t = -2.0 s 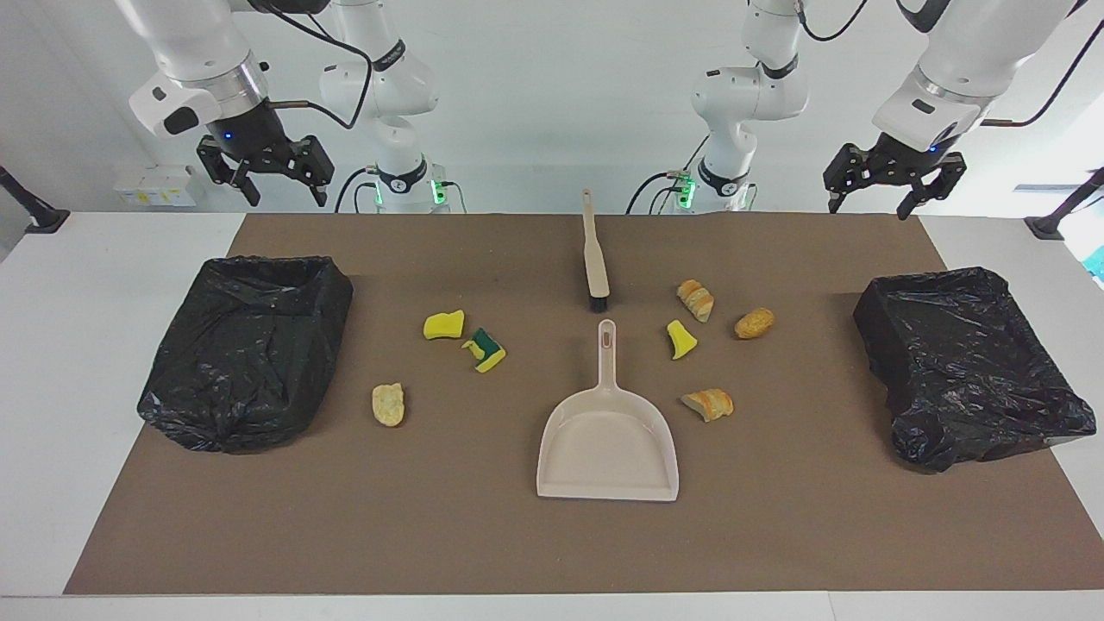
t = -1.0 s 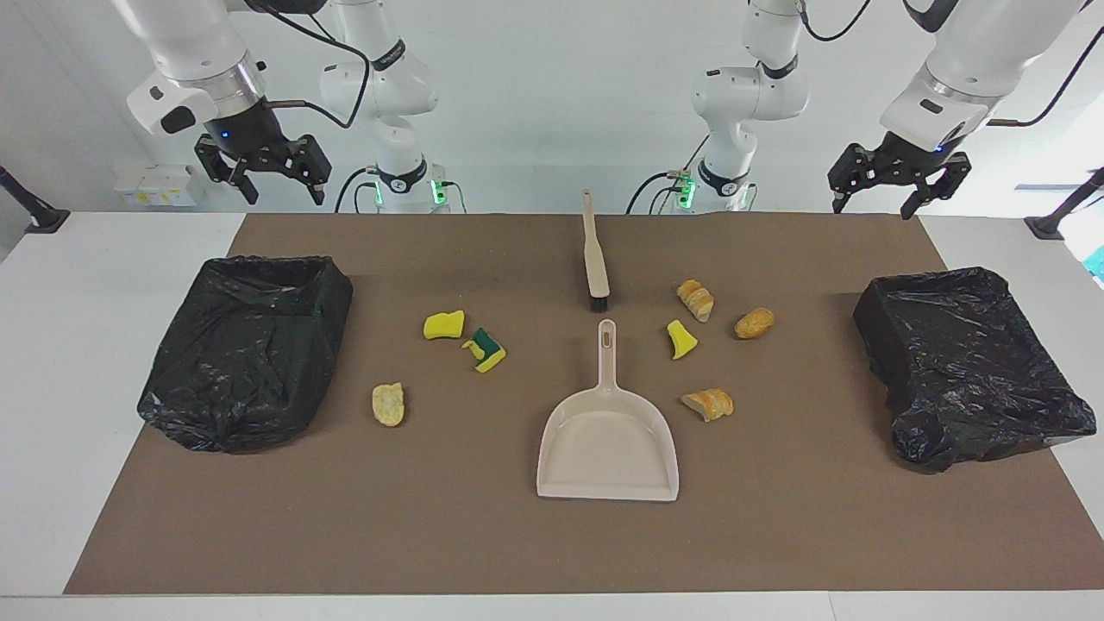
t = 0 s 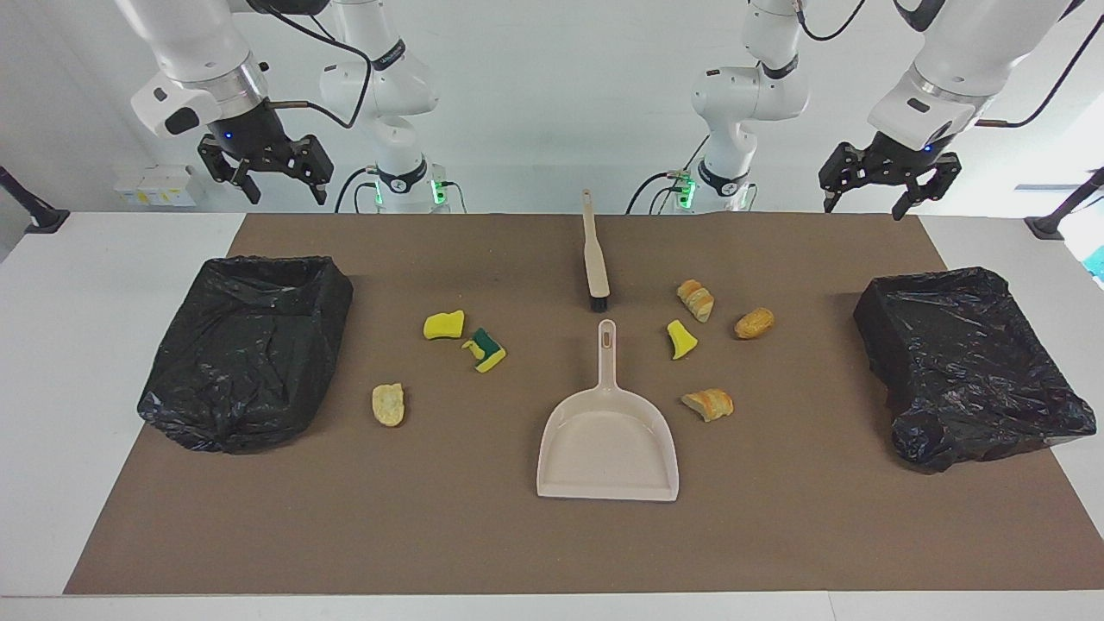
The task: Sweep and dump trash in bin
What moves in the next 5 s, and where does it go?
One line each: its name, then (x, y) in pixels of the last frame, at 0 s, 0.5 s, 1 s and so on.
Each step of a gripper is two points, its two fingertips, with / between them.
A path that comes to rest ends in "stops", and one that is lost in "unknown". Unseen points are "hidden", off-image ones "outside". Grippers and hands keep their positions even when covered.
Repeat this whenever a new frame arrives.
robot's left gripper: (832, 208)/(895, 214) (833, 208)/(896, 214) (838, 208)/(901, 213) (841, 207)/(904, 212) (807, 210)/(866, 217) (718, 229)/(772, 235) (654, 214)/(704, 215) (620, 209)/(666, 209) (589, 207)/(633, 207) (581, 212)/(622, 213) (576, 217)/(616, 219)
robot's right gripper: (261, 199)/(322, 200) (267, 206)/(328, 206) (281, 217)/(342, 217) (310, 230)/(369, 231) (326, 236)/(385, 235) (331, 248)/(390, 247) (332, 249)/(391, 247) (353, 247)/(412, 245) (437, 262)/(492, 258) (470, 296)/(524, 291) (542, 328)/(594, 323)

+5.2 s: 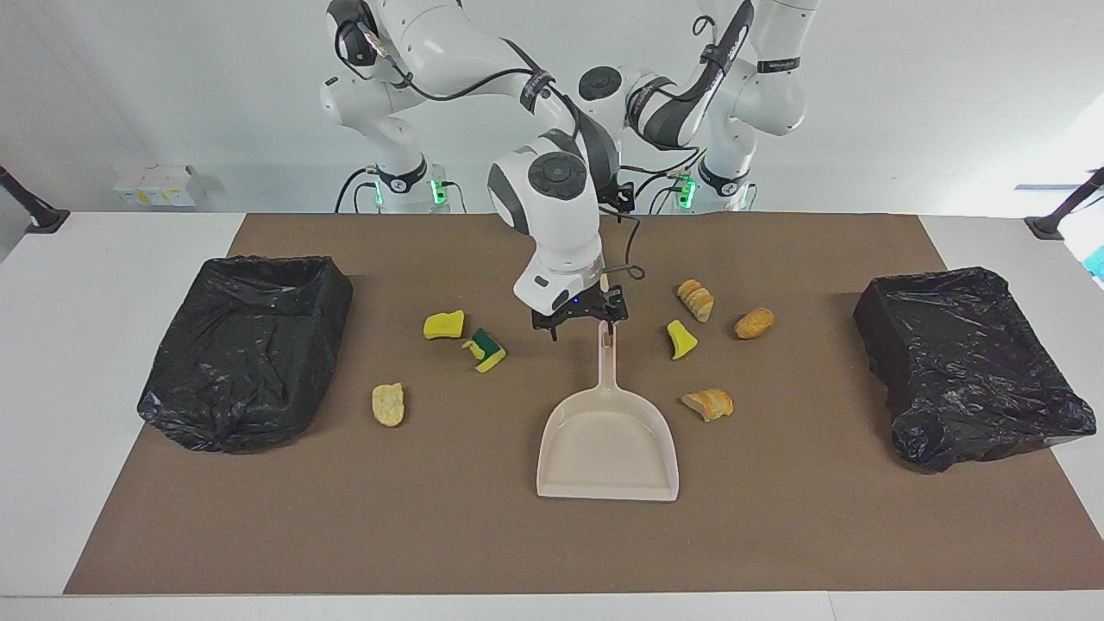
beige dustpan: (607, 435) (609, 435) (612, 436) (612, 437) (599, 431) (579, 402) (569, 375) (554, 336) (555, 330) (567, 327) (585, 326)
beige hand brush with dark bristles: (595, 260) (595, 260) hidden hidden (666, 247) (684, 250) (710, 252) (796, 264) (796, 271) (769, 278) (724, 290)
oval golden-brown bread roll: (754, 323) (754, 323) (754, 323) (754, 323) (754, 323) (754, 323) (754, 323) (754, 323) (754, 323) (750, 323) (726, 334)
robot's left gripper: (573, 219)/(613, 221) (572, 220)/(612, 222) (583, 223)/(598, 224) (588, 222)/(599, 223) (617, 207)/(628, 206) (659, 203)/(671, 200) (704, 215)/(714, 210) (759, 225)/(769, 220) (758, 237)/(769, 232) (735, 249)/(744, 244) (680, 258)/(689, 253)
robot's right gripper: (561, 339)/(612, 334) (584, 347)/(628, 343) (589, 358)/(623, 355) (593, 364)/(609, 363) (572, 356)/(588, 352) (505, 334)/(519, 323) (492, 316)/(497, 302) (490, 317)/(492, 303) (492, 312)/(493, 298) (501, 317)/(502, 304) (518, 320)/(518, 307)

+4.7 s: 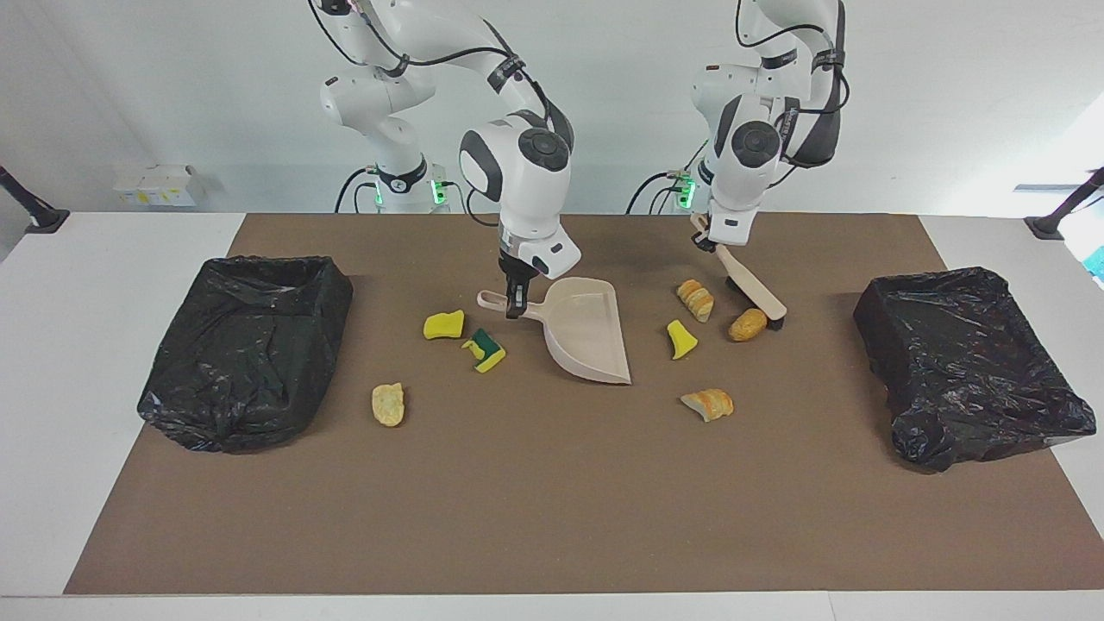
beige dustpan: (578, 326) (592, 326) (599, 328) (602, 333) (599, 335) (585, 340) (577, 337) (575, 335) (578, 335) stops
beige hand brush with dark bristles: (745, 281) (706, 298) (667, 315) (617, 310) (621, 313) (685, 347) (752, 380) (764, 404) (720, 388) (635, 341) (611, 313)
striped bread piece: (695, 300) (685, 312) (645, 324) (588, 322) (584, 322) (579, 332) (572, 330) (570, 328) (574, 324) (585, 310) (589, 304)
yellow sponge piece: (681, 338) (674, 338) (619, 329) (586, 338) (583, 339) (569, 344) (559, 340) (558, 338) (561, 334) (568, 319) (572, 313)
oval golden-brown bread roll: (747, 324) (707, 343) (655, 355) (595, 352) (590, 353) (581, 363) (573, 362) (571, 361) (572, 357) (567, 341) (568, 334)
orange and cream croissant piece: (707, 404) (707, 404) (707, 404) (707, 404) (707, 404) (707, 404) (707, 404) (707, 404) (689, 393) (614, 352) (592, 336)
robot's left gripper: (713, 250)/(722, 244) (671, 269)/(680, 264) (648, 279)/(659, 277) (605, 268)/(617, 269) (622, 281)/(634, 283) (668, 289)/(681, 291) (768, 334)/(782, 337) (762, 353)/(775, 356) (699, 332)/(711, 337) (632, 290)/(643, 295) (621, 268)/(632, 273)
robot's right gripper: (512, 317)/(512, 304) (523, 323)/(523, 310) (530, 325)/(531, 313) (532, 325)/(533, 313) (530, 327)/(532, 315) (513, 332)/(515, 319) (504, 328)/(504, 315) (504, 328)/(505, 315) (514, 325)/(515, 312) stops

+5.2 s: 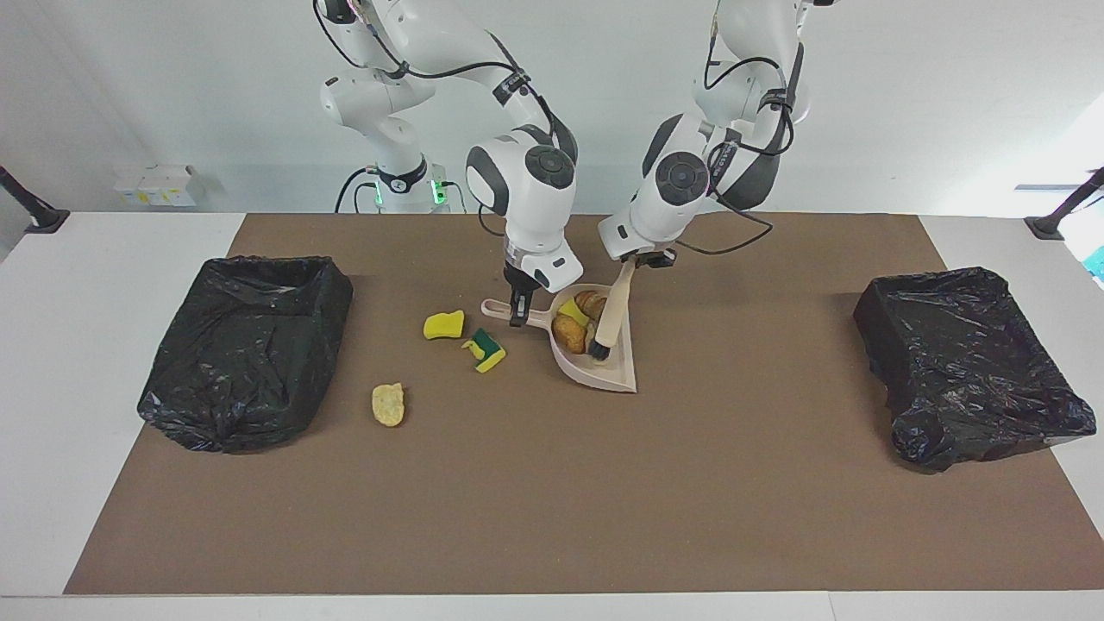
beige dustpan: (586, 335) (578, 340) (569, 343) (574, 340) (583, 334) (576, 331) (556, 328) (566, 324) (582, 325) (584, 330) (576, 336)
beige hand brush with dark bristles: (612, 307) (609, 278) (603, 262) (604, 268) (610, 278) (633, 294) (667, 313) (683, 331) (660, 328) (627, 318) (629, 317)
striped bread piece: (590, 304) (583, 309) (576, 312) (581, 308) (588, 301) (586, 301) (566, 302) (575, 296) (593, 295) (599, 299) (591, 307)
yellow sponge piece: (573, 312) (564, 316) (559, 319) (564, 316) (572, 311) (566, 308) (546, 307) (555, 305) (571, 304) (575, 309) (569, 316)
oval golden-brown bread roll: (569, 333) (562, 336) (553, 340) (557, 337) (566, 332) (561, 330) (541, 328) (551, 325) (566, 325) (566, 331) (557, 339)
orange and cream croissant piece: (593, 335) (593, 331) (598, 324) (620, 336) (647, 349) (646, 349) (638, 350) (642, 350) (625, 344) (592, 342) (577, 354)
robot's left gripper: (624, 260)/(635, 265) (603, 217)/(615, 219) (602, 213)/(614, 215) (598, 218)/(610, 220) (607, 231)/(620, 233) (635, 244)/(647, 249) (667, 262)/(679, 267) (686, 287)/(696, 291) (660, 287)/(670, 291) (613, 275)/(623, 279) (628, 272)/(639, 275)
robot's right gripper: (516, 325)/(517, 312) (502, 330)/(503, 317) (499, 330)/(501, 317) (500, 329)/(501, 315) (510, 330)/(512, 316) (507, 328)/(508, 314) (486, 325)/(486, 312) (496, 320)/(497, 307) (515, 321)/(516, 309) (518, 321)/(519, 309) (505, 330)/(507, 318)

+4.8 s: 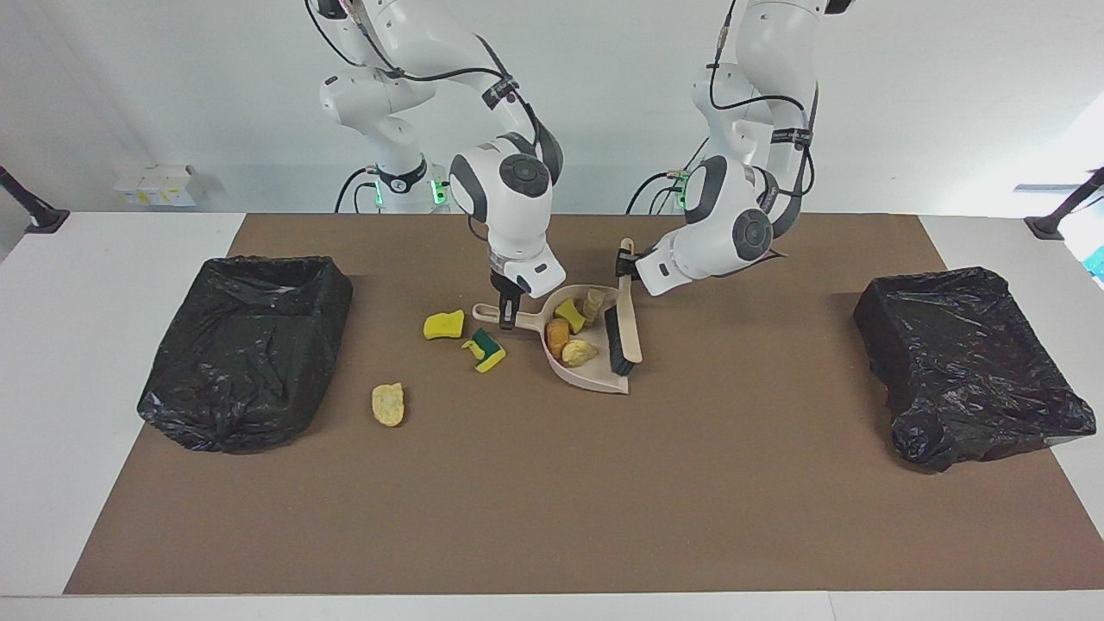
beige dustpan: (576, 335) (576, 338) (568, 338) (420, 296) (330, 281) (224, 297) (190, 300) (179, 294) (203, 287) (295, 299) (379, 340)
beige hand brush with dark bristles: (624, 317) (637, 316) (657, 300) (620, 252) (624, 250) (620, 249) stops
striped bread piece: (592, 305) (590, 309) (583, 309) (439, 260) (357, 249) (303, 292) (288, 299) (288, 297) (288, 297) hidden (288, 297)
yellow sponge piece: (569, 316) (568, 317) (561, 317) (413, 272) (326, 257) (225, 272) (236, 284) (256, 297) hidden hidden (259, 302)
oval golden-brown bread roll: (557, 338) (555, 340) (549, 342) (397, 303) (308, 288) (201, 299) (234, 316) (282, 325) (290, 326) hidden (290, 326)
orange and cream croissant piece: (578, 354) (574, 355) (569, 357) (421, 318) (329, 304) (229, 321) (237, 346) (271, 359) stops
robot's left gripper: (618, 275)/(628, 278) (641, 259)/(652, 260) (621, 232)/(632, 232) (603, 215)/(614, 214) (608, 214)/(619, 213) (604, 213)/(614, 213) (603, 213)/(615, 213) (590, 209)/(626, 208) (606, 209)/(648, 206) (663, 213)/(711, 207) (764, 217)/(819, 213)
robot's right gripper: (507, 329)/(508, 316) (498, 334)/(499, 321) (441, 319)/(442, 304) (331, 302)/(334, 285) (207, 278)/(210, 261) (93, 281)/(98, 265) (85, 264)/(94, 249) (77, 256)/(85, 241) (97, 244)/(104, 228) (187, 273)/(194, 258) (289, 300)/(300, 287)

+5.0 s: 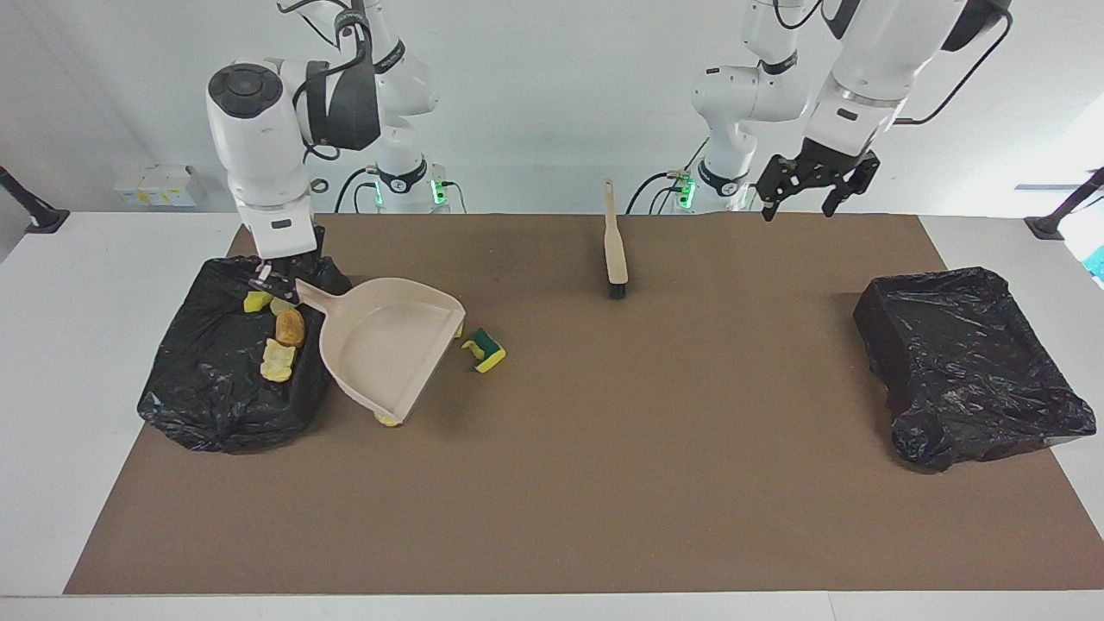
beige dustpan: (383, 342) (440, 367) (503, 372) (569, 384) (611, 401) (617, 406) stops
robot's left gripper: (769, 217)/(824, 212) (800, 213)/(858, 211) (811, 209)/(871, 208) (824, 210)/(884, 208) (832, 209)/(894, 209) (838, 209)/(899, 208) (838, 209)/(899, 208) (842, 207)/(903, 206) (836, 205)/(896, 204) (799, 228)/(858, 229) (719, 275)/(775, 278)
robot's right gripper: (294, 301)/(306, 288) (379, 304)/(395, 295) (454, 296)/(471, 291) (549, 304)/(565, 302) (599, 333)/(615, 332) (599, 334)/(628, 333) (595, 296)/(642, 293) (594, 243)/(640, 244) (598, 217)/(641, 218) (589, 204)/(628, 206) (585, 203)/(619, 205)

